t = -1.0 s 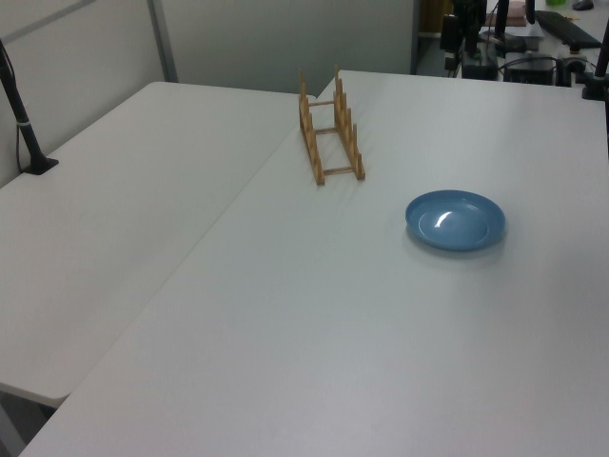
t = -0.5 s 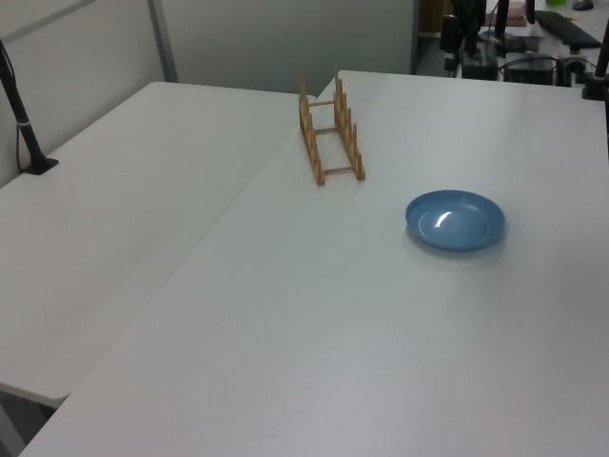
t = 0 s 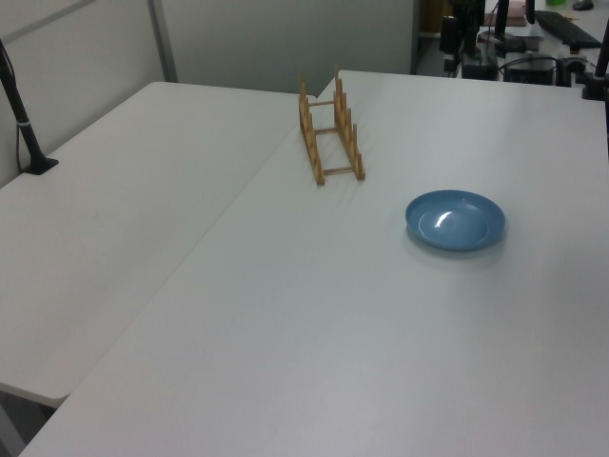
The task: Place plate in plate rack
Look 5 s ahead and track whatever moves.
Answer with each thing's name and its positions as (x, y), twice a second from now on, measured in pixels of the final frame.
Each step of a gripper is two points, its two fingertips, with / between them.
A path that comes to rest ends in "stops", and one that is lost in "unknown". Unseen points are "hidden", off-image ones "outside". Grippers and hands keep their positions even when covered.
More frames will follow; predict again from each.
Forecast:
blue plate: (455, 221) (455, 221) (455, 221) (455, 221) (453, 217) (429, 181) (396, 119) (350, 54) (336, 53) (334, 57) (334, 68)
gripper: (467, 54)/(450, 71) (453, 78)/(451, 97) (445, 136)/(455, 155) (442, 183)/(447, 193) (442, 192)/(444, 196) (428, 169)/(428, 171) (405, 83)/(404, 84) (383, 27)/(382, 28) (371, 37)/(369, 38) (368, 40)/(366, 41) (369, 48)/(367, 49)

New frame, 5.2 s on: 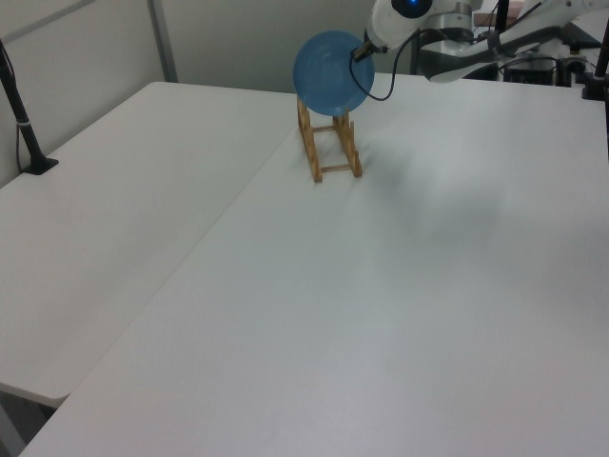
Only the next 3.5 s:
blue plate: (334, 73) (331, 79) (330, 91) (328, 97) stops
gripper: (368, 51)/(366, 52) (364, 56)/(363, 57) (360, 65)/(353, 72) (364, 62)/(339, 87) (358, 46)/(327, 61) (384, 67)/(351, 82) (443, 77)/(423, 97) (463, 76)/(445, 96)

